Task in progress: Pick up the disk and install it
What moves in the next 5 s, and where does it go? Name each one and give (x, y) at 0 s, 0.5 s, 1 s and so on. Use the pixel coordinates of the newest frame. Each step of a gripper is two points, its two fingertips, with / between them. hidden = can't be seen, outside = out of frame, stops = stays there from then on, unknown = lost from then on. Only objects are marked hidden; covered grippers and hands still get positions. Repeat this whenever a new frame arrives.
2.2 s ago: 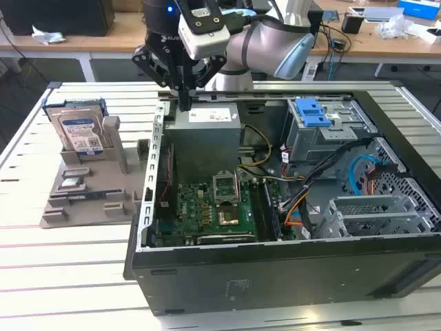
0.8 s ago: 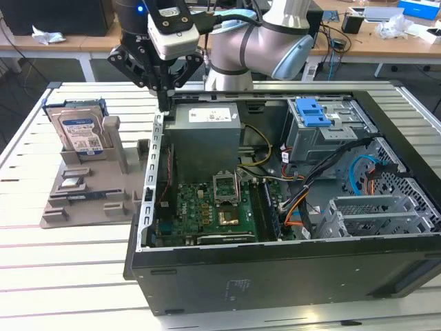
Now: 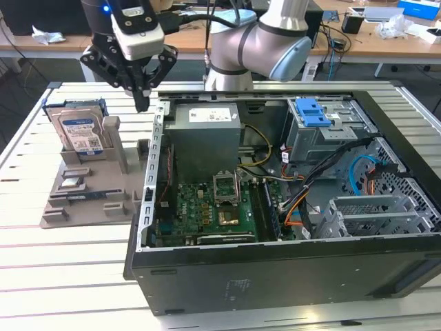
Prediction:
gripper: (146, 109)/(145, 109) (133, 109)/(132, 109) (121, 109)/(121, 109) (113, 110)/(112, 110) (104, 110)/(104, 110) (95, 110)/(95, 110) (82, 110)/(82, 110) (72, 110)/(72, 110) (63, 110)/(62, 110) (51, 110)/(50, 110) (40, 110)/(40, 110)

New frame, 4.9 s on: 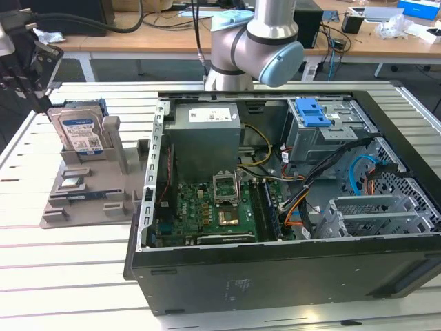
gripper: (43, 110)/(43, 110) (33, 110)/(32, 110) (24, 110)/(24, 110) (15, 111)/(15, 111) (7, 111)/(6, 111) outside outside outside outside outside outside

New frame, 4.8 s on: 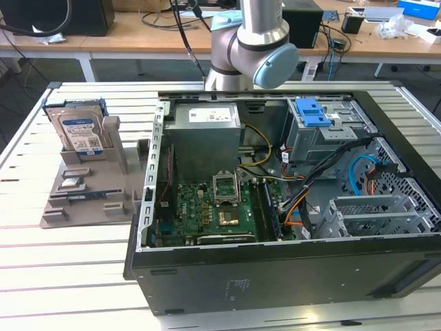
gripper: outside outside outside outside outside outside outside outside outside outside (2, 111)/(2, 111)

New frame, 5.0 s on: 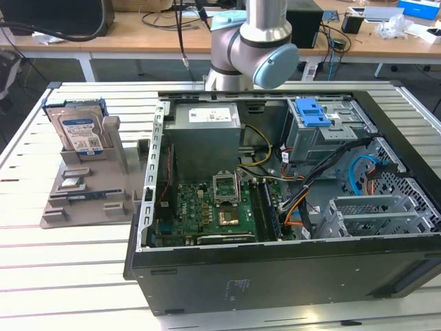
gripper: (2, 111)/(2, 111) (24, 109)/(24, 109) (40, 106)/(40, 106) (46, 106)/(45, 106) stops

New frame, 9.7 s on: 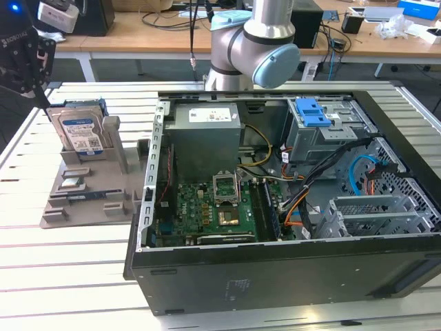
gripper: (42, 107)/(42, 107) (42, 107)/(42, 107) (42, 107)/(42, 107) (42, 107)/(42, 108) (42, 108)/(42, 108) (42, 108)/(42, 108) (42, 108)/(42, 108) (42, 108)/(42, 108) (44, 103)/(39, 112) (46, 101)/(39, 112) (48, 99)/(42, 109)

